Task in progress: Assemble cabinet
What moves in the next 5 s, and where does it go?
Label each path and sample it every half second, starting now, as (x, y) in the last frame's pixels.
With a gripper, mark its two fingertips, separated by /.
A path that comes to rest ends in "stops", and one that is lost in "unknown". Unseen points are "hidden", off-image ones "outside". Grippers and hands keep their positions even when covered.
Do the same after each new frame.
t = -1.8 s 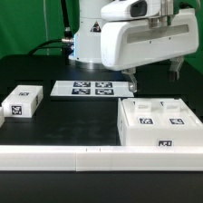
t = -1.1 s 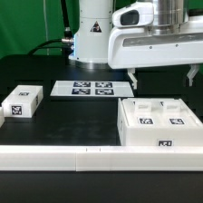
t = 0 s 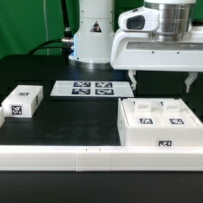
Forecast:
gripper: (139, 92)/(179, 93) (135, 94)/(176, 95) (130, 106)/(169, 106) (129, 108)/(168, 107) (126, 114)/(165, 113) (127, 115)/(165, 114) (130, 115)/(169, 114) (125, 115)/(164, 115) (125, 116)/(164, 115) (139, 116)/(155, 115) (143, 116)/(151, 115)

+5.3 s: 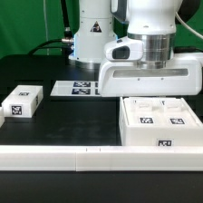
white cabinet body with two doors: (158, 122) (160, 115) (160, 115) (160, 113) (160, 111) (159, 109) (158, 108) (157, 108) (154, 107) (151, 108) (151, 111)
gripper: (143, 116)/(151, 115) (146, 98)/(154, 97) (146, 98)/(154, 98) (147, 86)/(154, 86) (145, 83)/(151, 83) (145, 73)/(149, 73) (148, 69)/(149, 69) (149, 67)/(149, 67) (147, 62)/(147, 62) (146, 57)/(146, 57) (147, 51)/(147, 51)

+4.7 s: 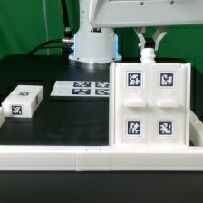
white cabinet body with two doors: (150, 108) (152, 113) stops
gripper: (147, 50)/(147, 50) (145, 51)/(145, 51) (130, 52)/(159, 50) (128, 55)/(172, 55) (127, 60)/(170, 60) (92, 71)/(132, 72) (73, 71)/(113, 72) (32, 77)/(71, 78) (2, 78)/(40, 79) outside/(34, 84) (2, 90)/(40, 92)

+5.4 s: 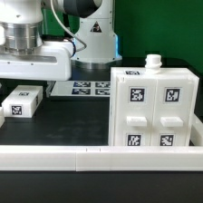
white rectangular cabinet top: (23, 101) (23, 101) (24, 98) (37, 77) (62, 51) (76, 44) (90, 37) (130, 32) (145, 40) (149, 45) (152, 50)
gripper: (3, 95)/(41, 97) (9, 95)/(35, 96) (8, 96)/(34, 97) (24, 69)/(51, 69) (52, 38)/(82, 38) (58, 33)/(90, 33) (74, 28)/(107, 28) (115, 22)/(152, 24) (124, 27)/(162, 30) (127, 34)/(166, 38) (133, 35)/(172, 39)

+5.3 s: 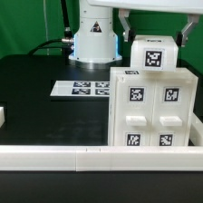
white cabinet body with two doors: (152, 113) (151, 112) (150, 112) (151, 112) (154, 112) (155, 112) stops
white rectangular cabinet top: (154, 53) (153, 55) (151, 56) (152, 55) (158, 55) (161, 55) stops
gripper: (133, 40)/(173, 44) (132, 43)/(172, 47) (133, 43)/(172, 47) (137, 42)/(171, 50) (149, 41)/(171, 51) (159, 40)/(166, 52) (162, 22)/(175, 32) (160, 29)/(196, 43) (152, 31)/outside (154, 31)/outside (157, 32)/(198, 29)

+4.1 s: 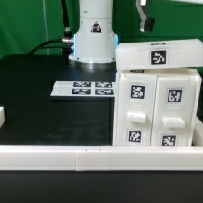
white cabinet body with two doors: (156, 112) (156, 112) (156, 112) (156, 112) (156, 112) (156, 112) (155, 112) (153, 112) (153, 111) (155, 111) (160, 112)
white rectangular cabinet top: (161, 55) (161, 55) (161, 55) (161, 55) (161, 55) (160, 55) (158, 56) (157, 56) (162, 56) (164, 56) (168, 57)
gripper: (151, 32)/outside (155, 30)/outside (159, 34)/(193, 29) (167, 36)/(180, 27) (168, 49)/(165, 38) (164, 60)/(165, 47) (161, 58)/(164, 49) (153, 56)/(169, 51) (145, 54)/(177, 54) (142, 52)/(180, 56) (143, 51)/(181, 58)

